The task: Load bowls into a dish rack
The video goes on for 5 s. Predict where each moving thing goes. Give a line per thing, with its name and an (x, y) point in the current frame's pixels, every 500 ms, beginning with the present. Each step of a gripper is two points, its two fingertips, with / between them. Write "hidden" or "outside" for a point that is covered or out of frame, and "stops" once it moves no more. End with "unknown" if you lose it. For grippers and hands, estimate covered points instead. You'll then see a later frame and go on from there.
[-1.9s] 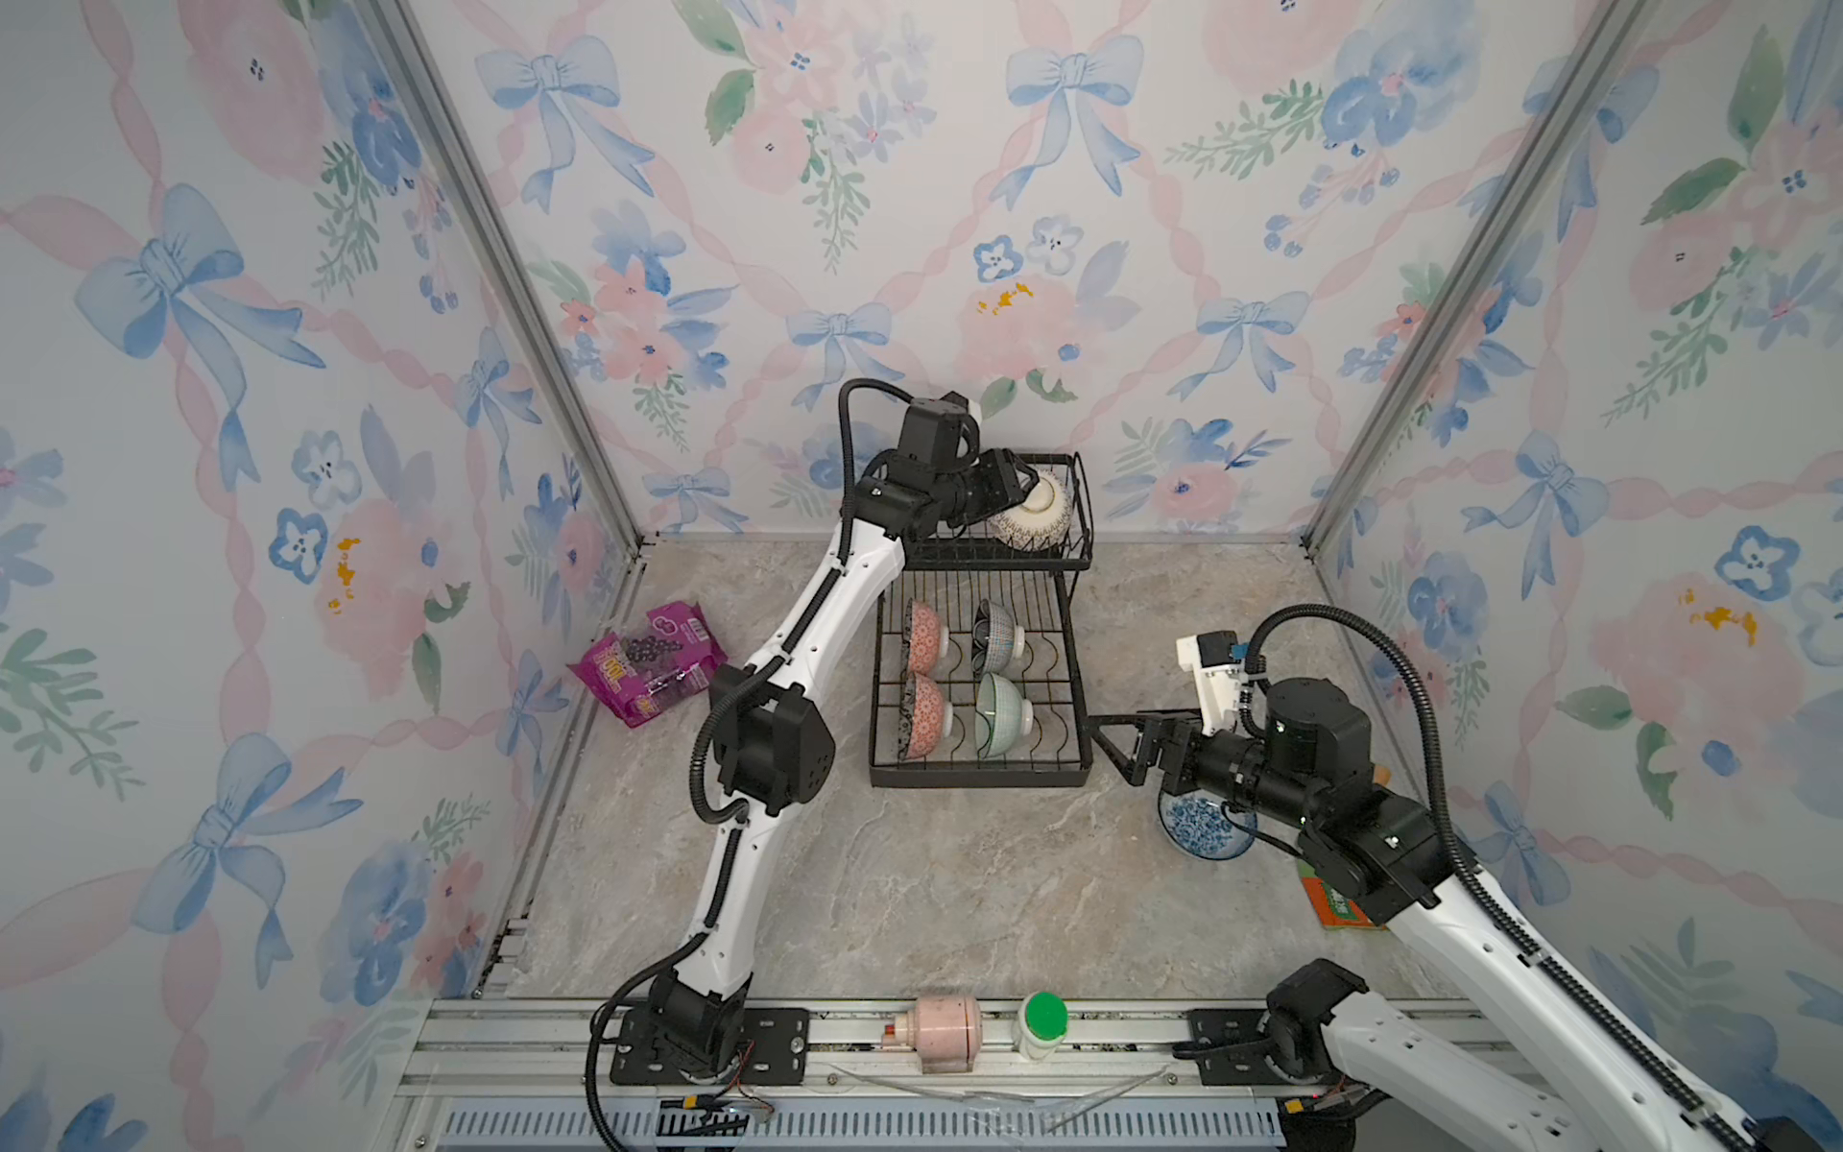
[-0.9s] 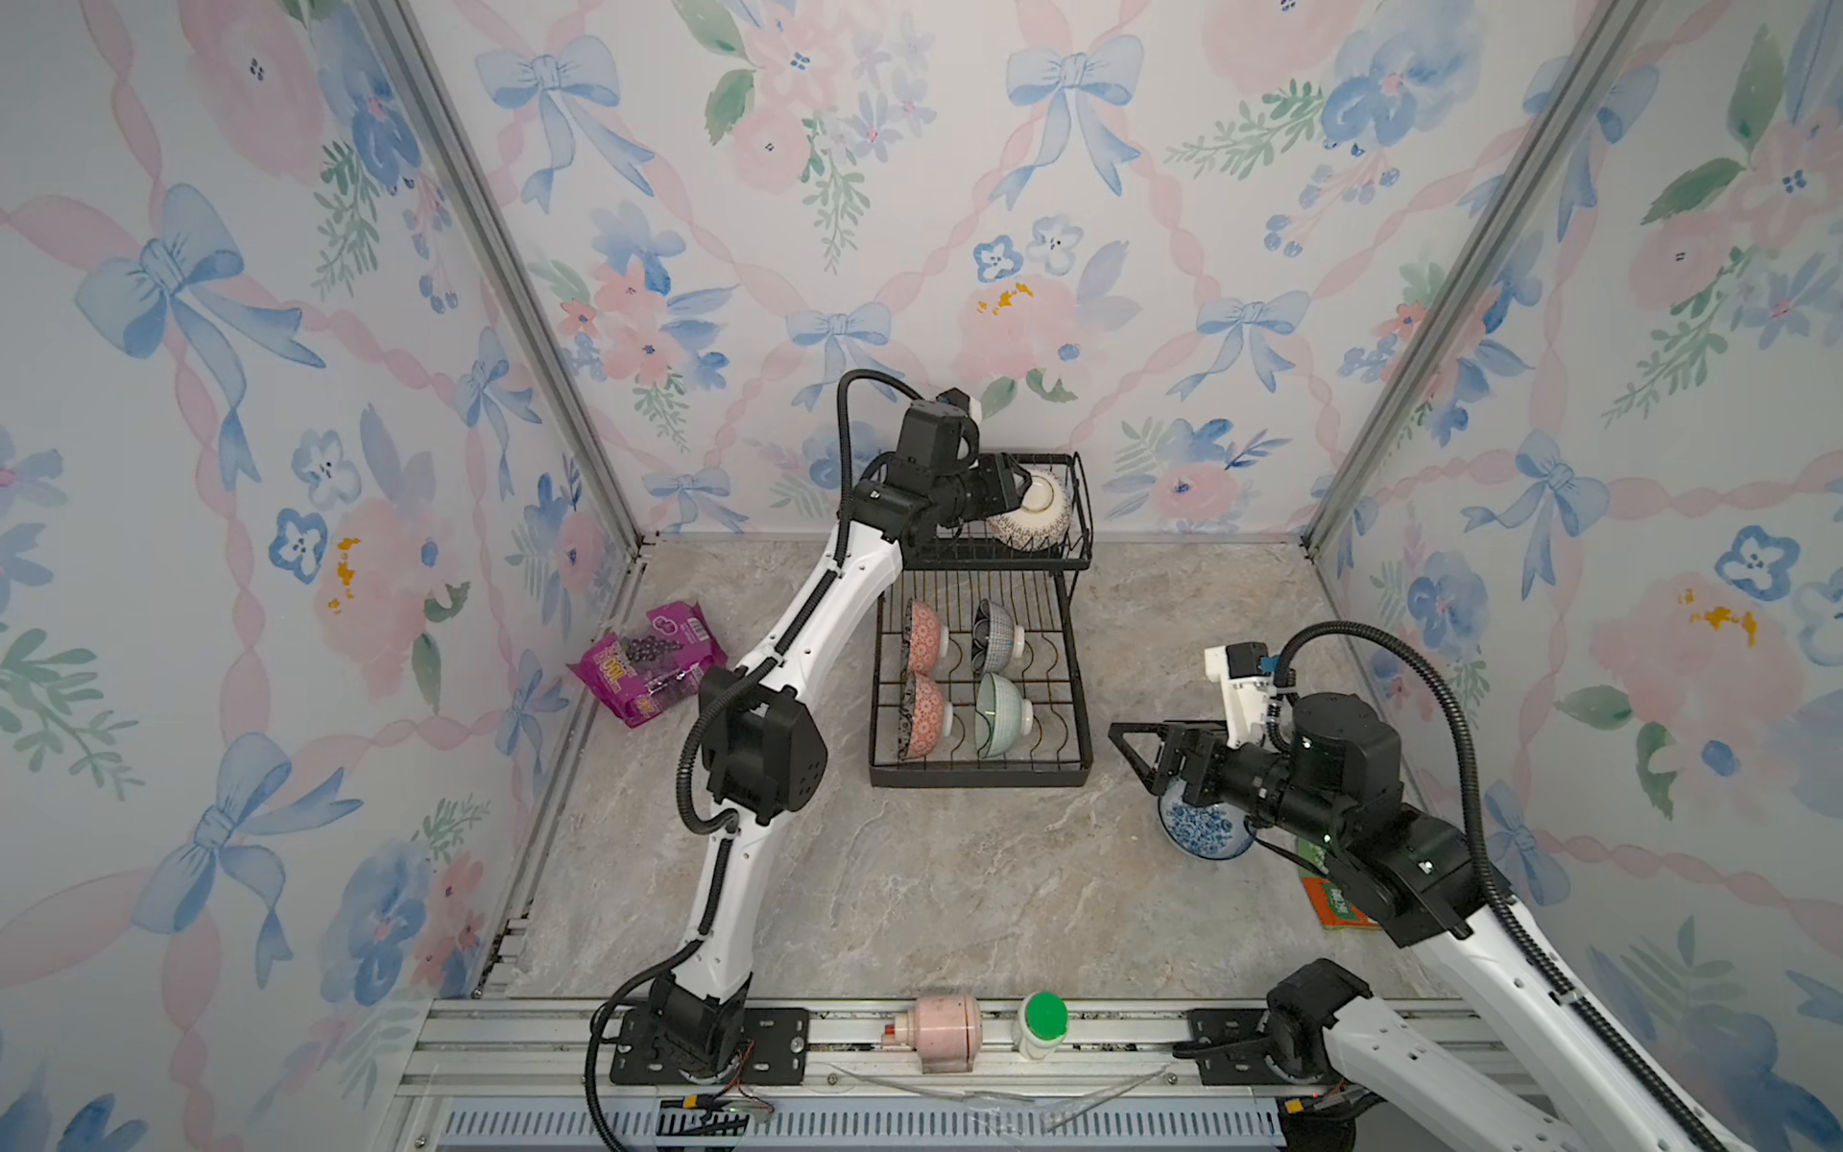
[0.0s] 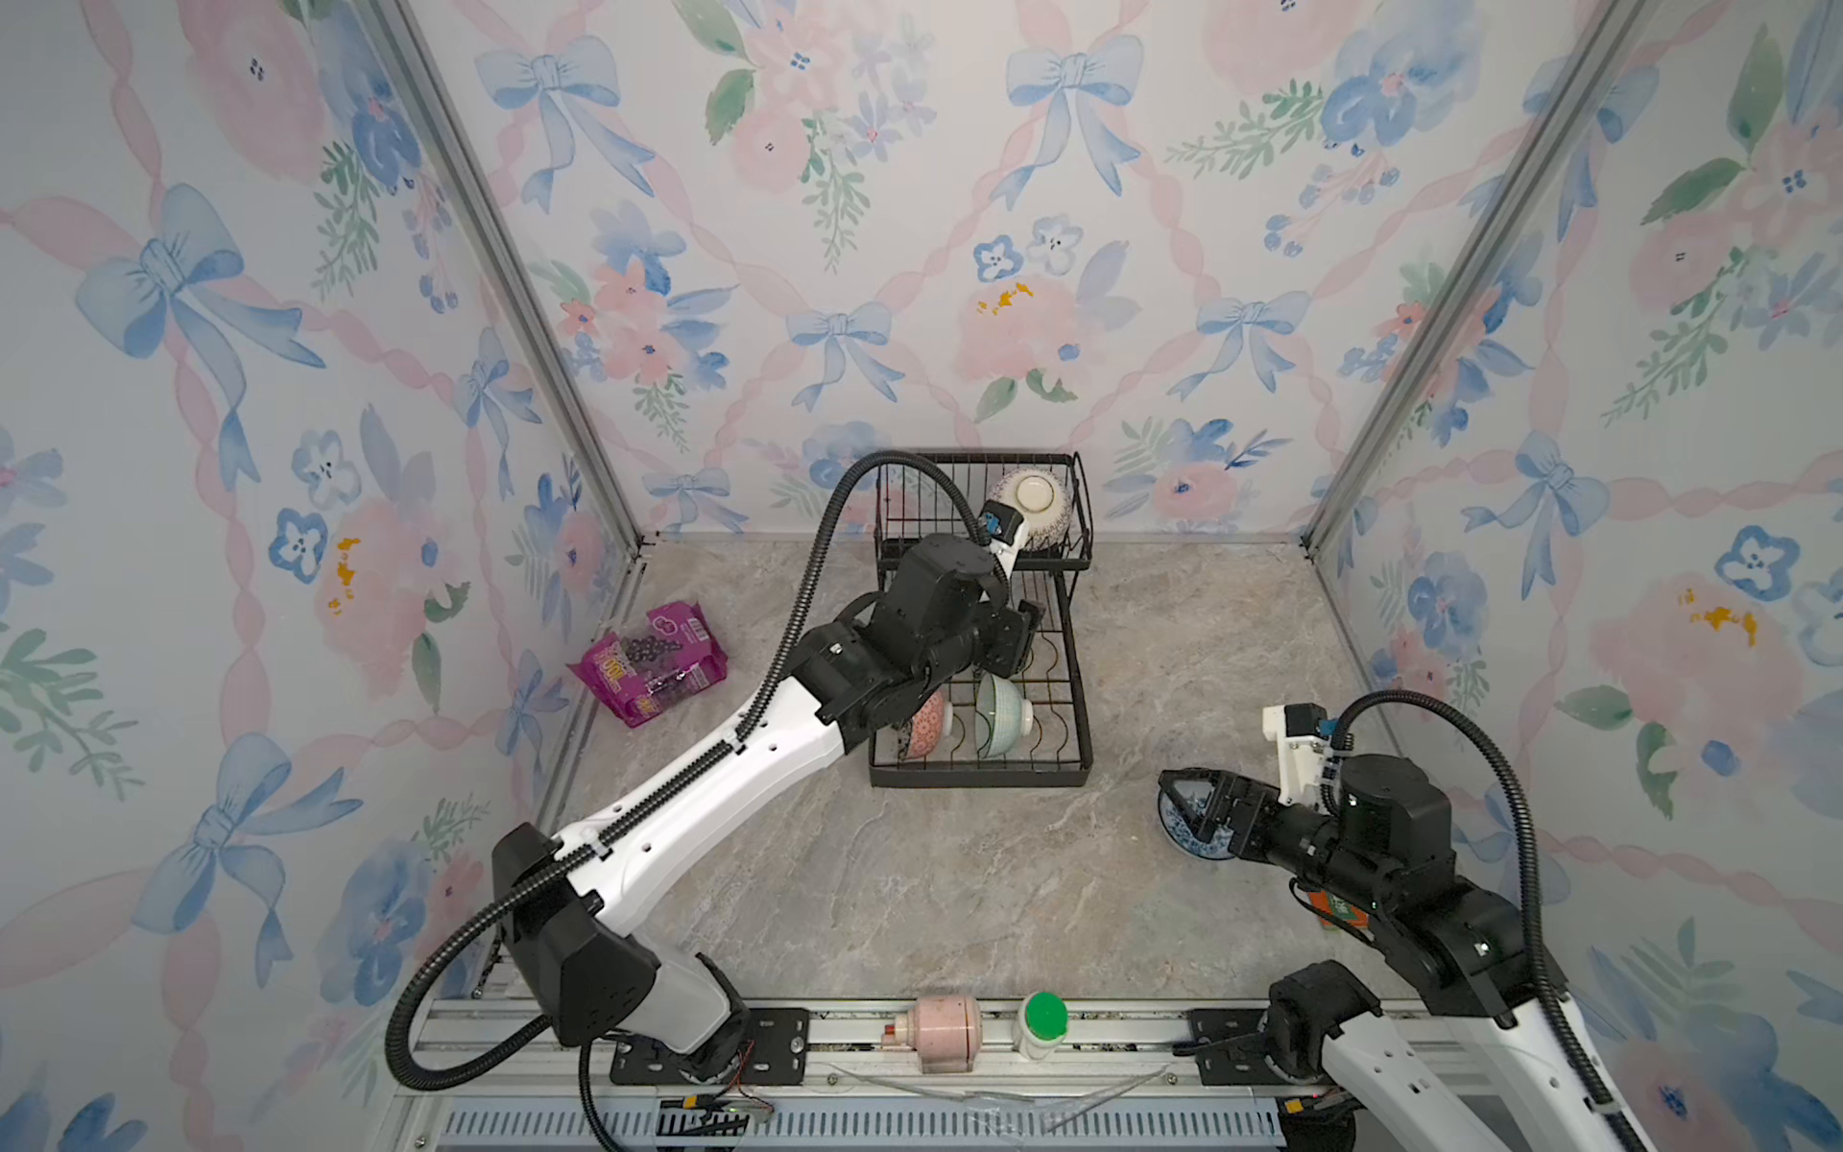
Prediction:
blue and white floral bowl: (1207, 815) (1207, 815) (1207, 815) (1207, 815) (1207, 815) (1207, 815) (1195, 801) (1180, 758) (1132, 664) (1077, 586) (1017, 508)
robot's left gripper: (992, 589)/(1042, 610) (999, 654)/(1047, 690) (1136, 781)/(1150, 835) (1174, 832)/(1162, 878) (1184, 816)/(1170, 850) (1183, 832)/(1170, 853) (1172, 839)/(1169, 844) (1172, 798)/(1171, 804) (1143, 730)/(1144, 737) (1090, 630)/(1092, 635) (1027, 521)/(1029, 523)
robot's right gripper: (1161, 775)/(1212, 790) (1168, 789)/(1222, 810) (1250, 768)/(1299, 822) (1263, 782)/(1291, 847) (1256, 776)/(1271, 842) (1256, 772)/(1269, 838) (1255, 771)/(1268, 837) (1256, 753)/(1269, 814) (1248, 742)/(1261, 798) (1190, 727)/(1221, 766) (1120, 717)/(1171, 737)

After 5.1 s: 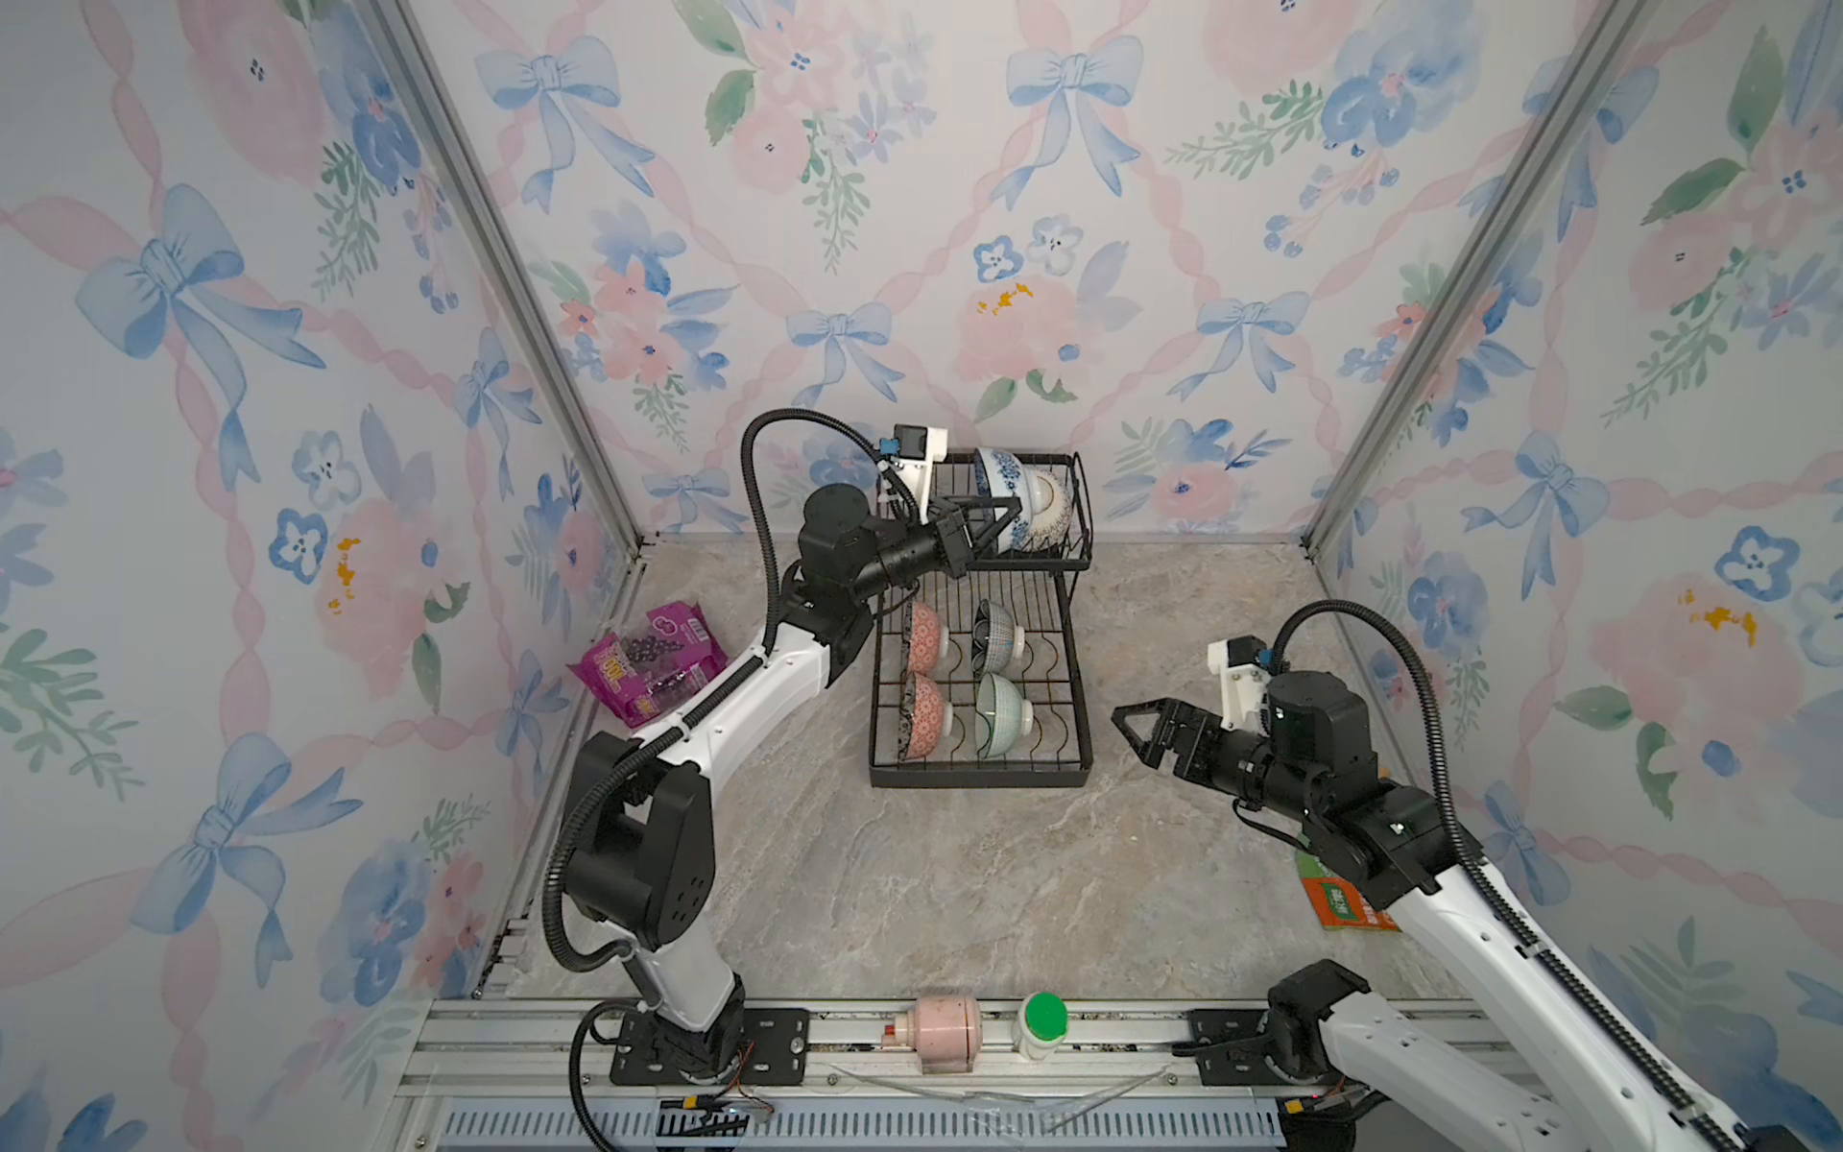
blue and white floral bowl: (1005, 492) (973, 481) (966, 480) (968, 455) (965, 469) (963, 477) (964, 463) (987, 456) (1010, 464) (976, 481) (973, 498)
robot's left gripper: (1018, 505)/(1020, 506) (984, 471)/(986, 469) (962, 476)/(963, 475) (974, 453)/(975, 452) (980, 469)/(982, 468) (974, 477)/(975, 476) (975, 452)/(977, 451) (992, 394)/(993, 393) (1004, 449)/(1005, 447) (977, 462)/(978, 460) (974, 485)/(976, 483)

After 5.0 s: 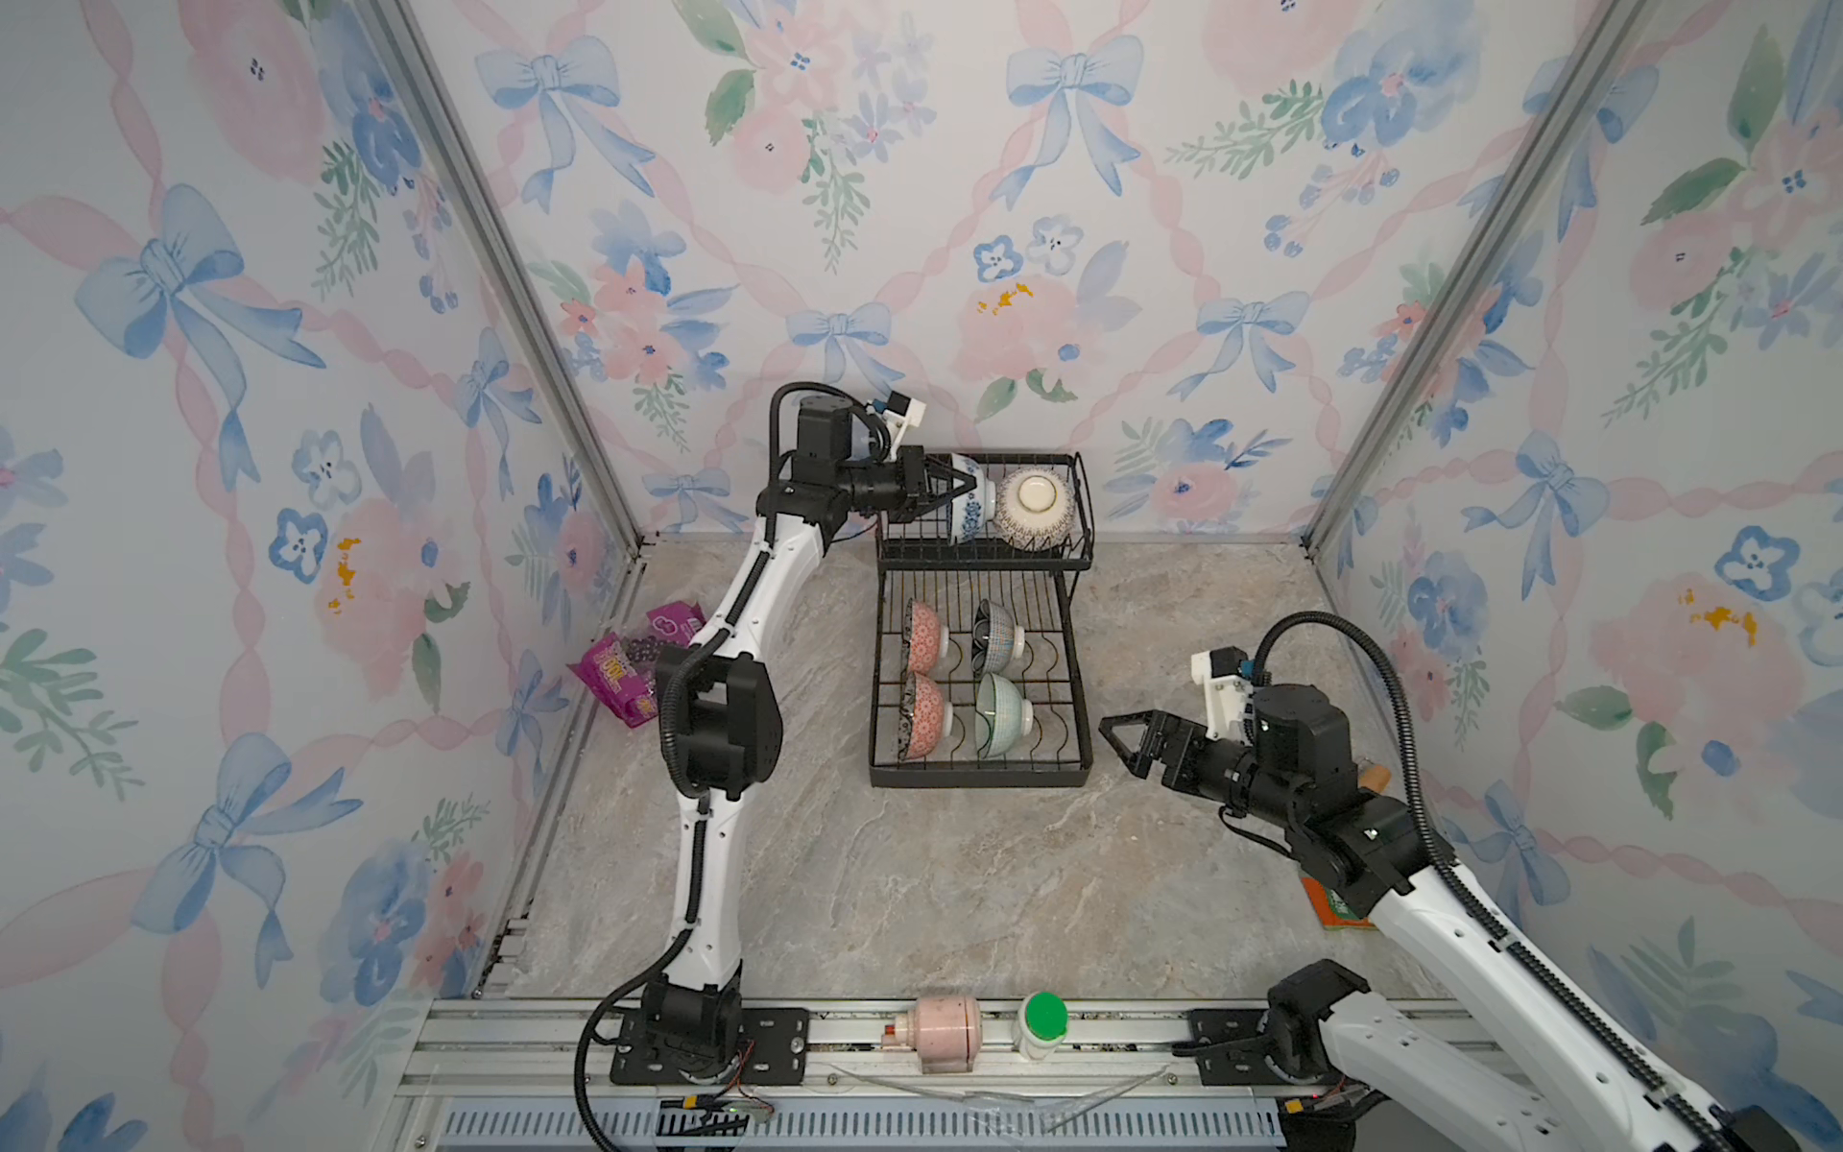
robot's left gripper: (974, 485)/(976, 483) (972, 488)/(974, 486) (969, 488)/(973, 487) (964, 490)/(969, 487) (957, 492)/(965, 489) (942, 484)/(952, 481) (955, 490)/(964, 488) (943, 487)/(952, 486) (948, 496)/(958, 495) (986, 505)/(1006, 513) (974, 504)/(992, 517)

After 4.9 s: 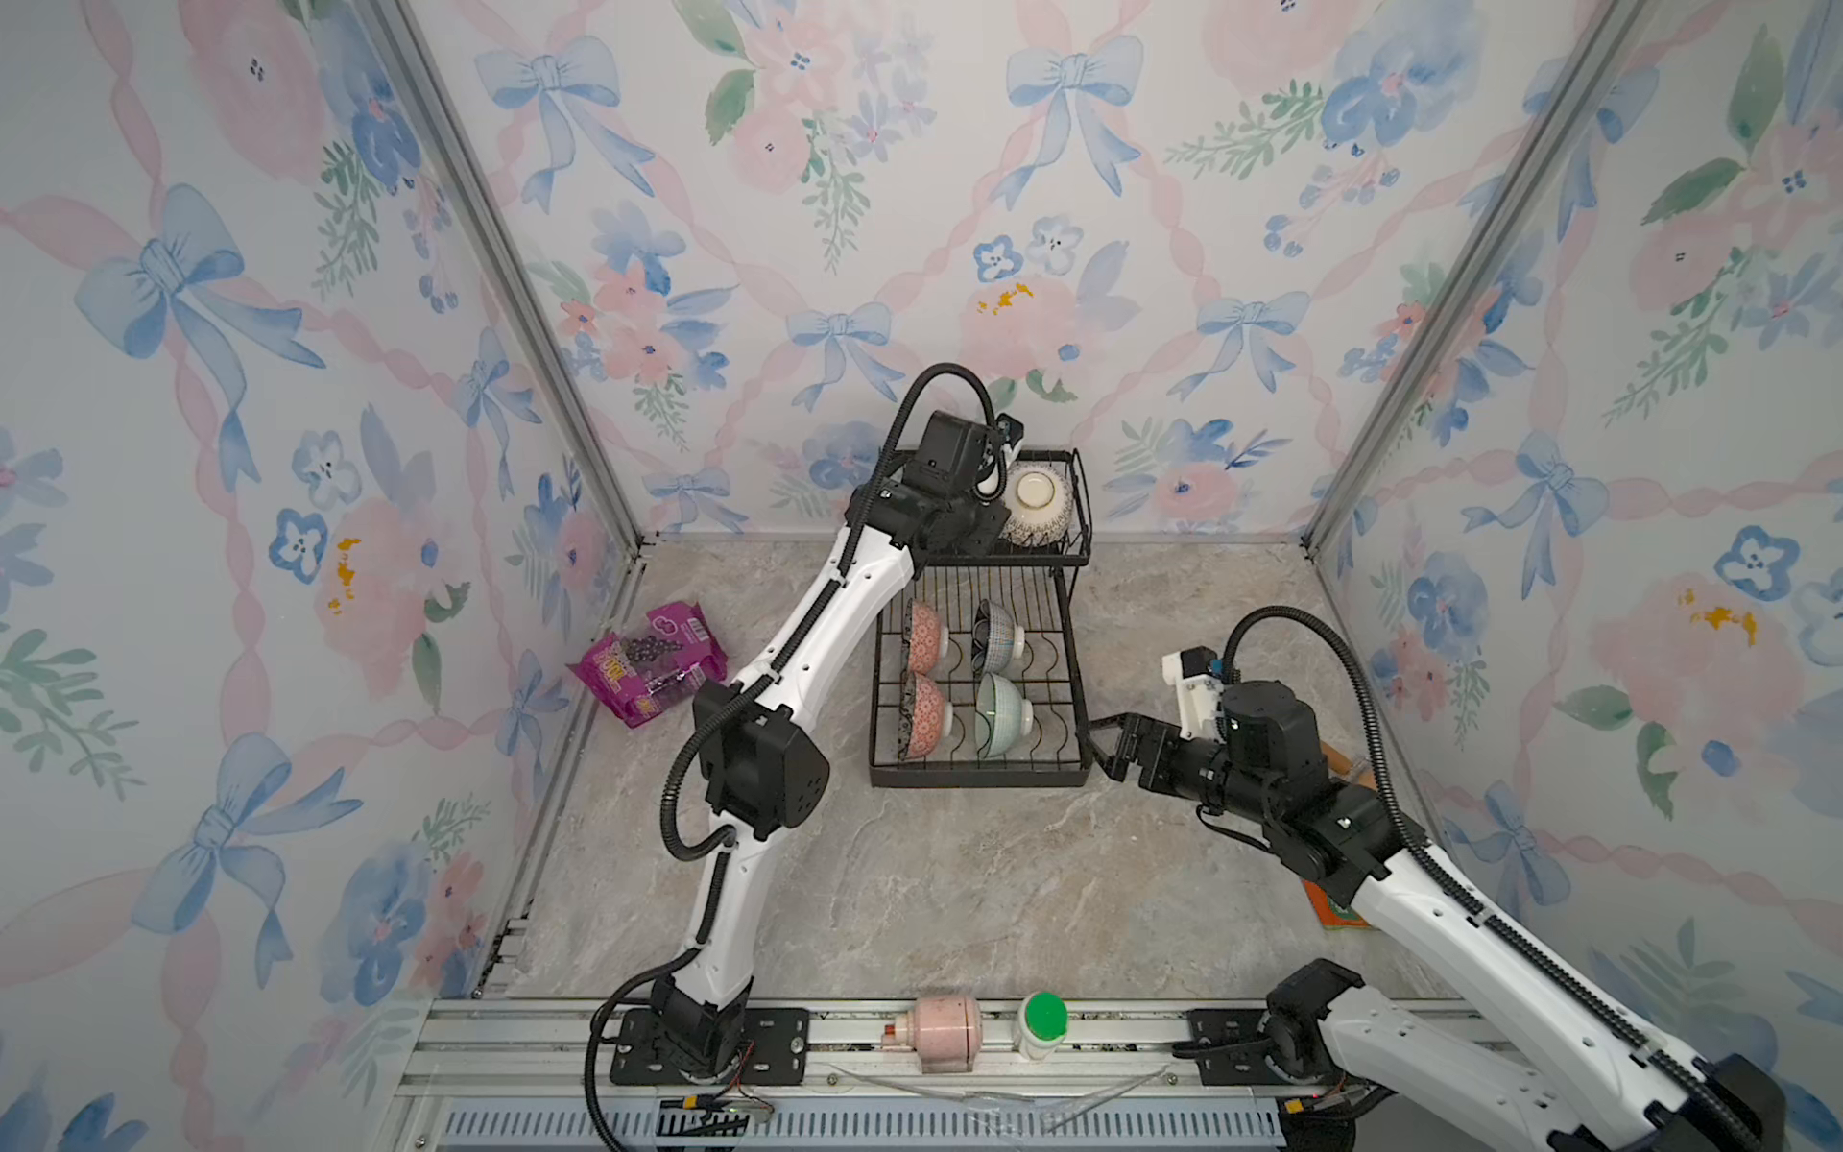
blue and white floral bowl: hidden hidden hidden hidden hidden (959, 469) (943, 520) (927, 570) (875, 633) (801, 652) (762, 658)
robot's left gripper: (975, 503)/(993, 515) (979, 510)/(993, 520) (982, 509)/(993, 517) (986, 509)/(991, 511) (986, 499)/(990, 501) (986, 460)/(990, 461) (973, 397)/(977, 396) (922, 554)/(925, 552) (883, 636)/(884, 634) (773, 649)/(773, 648) (737, 662)/(735, 662)
robot's right gripper: (1077, 730)/(1127, 743) (1076, 730)/(1126, 744) (1076, 730)/(1126, 744) (1074, 731)/(1124, 745) (1074, 732)/(1123, 745) (1065, 698)/(1116, 710) (1042, 695)/(1094, 694) (1051, 733)/(1102, 728) (1023, 763)/(1064, 760) (951, 739)/(968, 750) (875, 700)/(877, 719)

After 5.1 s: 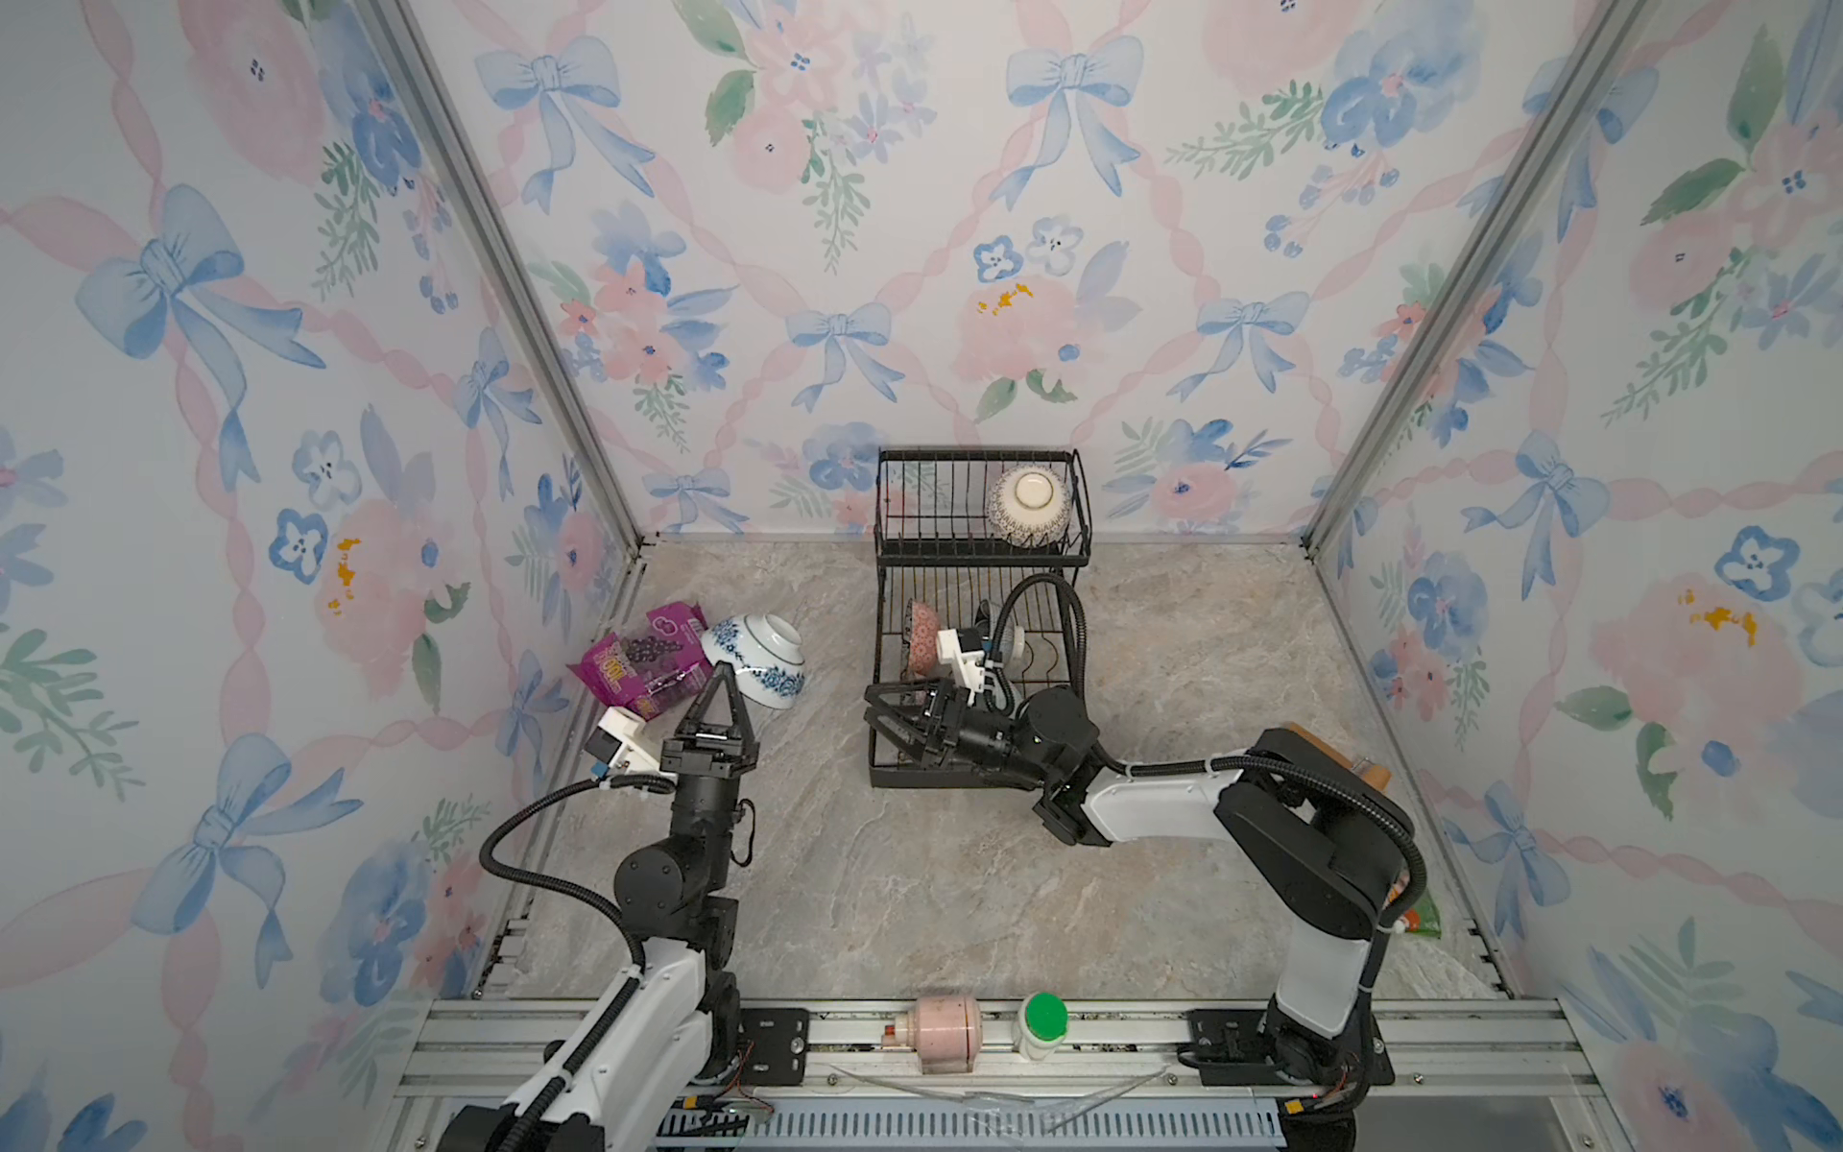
blue and white floral bowl: (755, 660) (734, 645) (737, 645) (718, 644) (732, 705) (755, 734) (758, 736) (758, 737) (753, 736) (751, 735) (763, 752)
robot's left gripper: (731, 665)/(730, 664) (706, 658)/(703, 658) (706, 657)/(704, 658) (658, 640)/(657, 638) (707, 693)/(707, 690) (722, 716)/(721, 713) (727, 718)/(726, 715) (723, 717)/(721, 714) (719, 725)/(717, 721) (714, 723)/(712, 720) (729, 747)/(727, 745)
robot's right gripper: (866, 693)/(865, 713) (822, 660)/(813, 682) (819, 657)/(810, 678) (823, 719)/(833, 730) (794, 799)/(827, 767) (802, 776)/(827, 750) (790, 797)/(808, 773) (774, 778)/(794, 757) (785, 754)/(802, 740) (791, 735)/(796, 731) (806, 757)/(809, 755)

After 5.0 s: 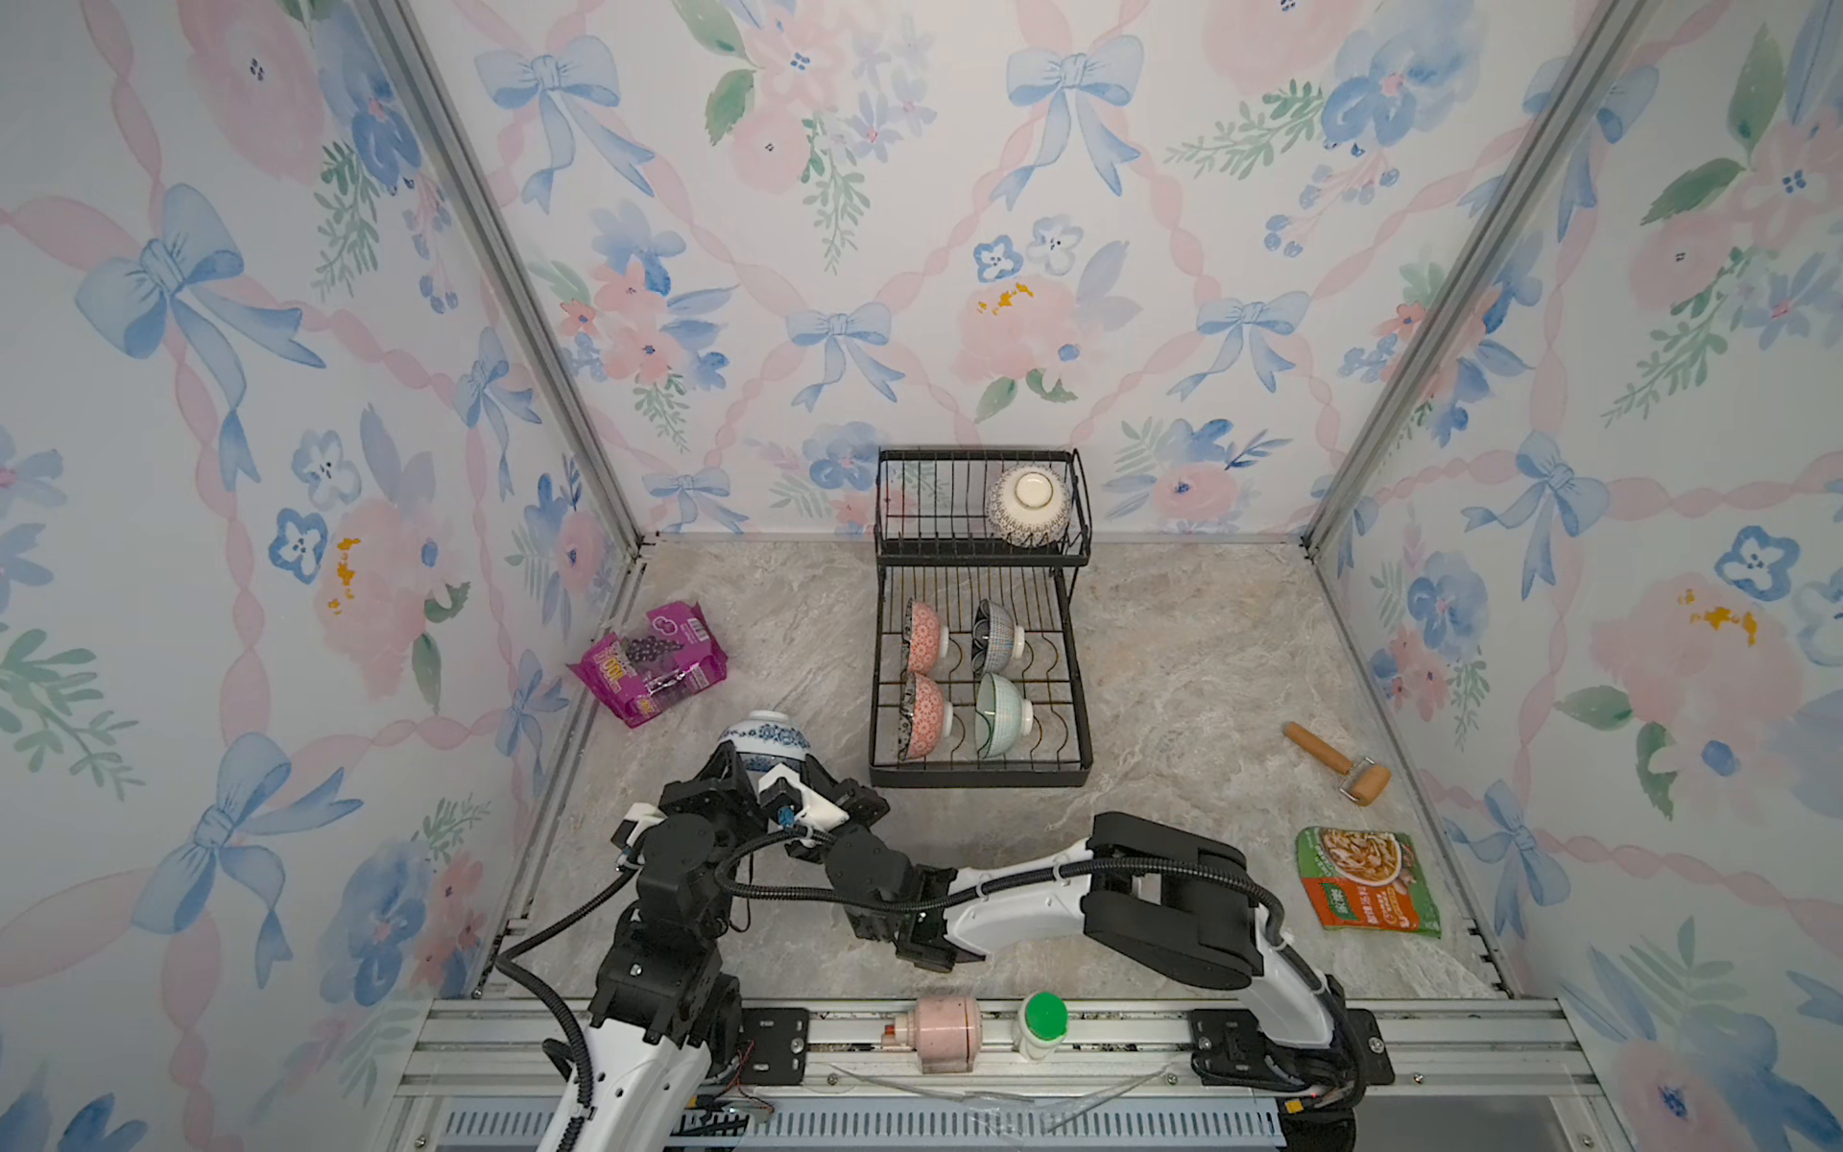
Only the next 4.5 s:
blue and white floral bowl: (763, 752) (772, 766) (780, 790) (784, 793) (787, 786) (788, 778) (784, 776) (791, 765) (802, 751) (813, 735)
robot's left gripper: (729, 747)/(727, 745) (737, 760)/(734, 757) (742, 784)/(731, 769) (732, 781)/(720, 759) (644, 709)/(667, 673) (717, 757)/(739, 741) (736, 775)/(762, 763) (761, 778)/(764, 777) (754, 771)/(757, 770) (768, 745)/(771, 744)
robot's right gripper: (806, 757)/(809, 754) (811, 770)/(814, 768) (816, 776)/(819, 773) (818, 775)/(820, 773) (822, 766)/(823, 764) (821, 744)/(823, 742) (813, 739)/(815, 737) (813, 729)/(815, 727) (815, 763)/(845, 729) (804, 813)/(826, 752)

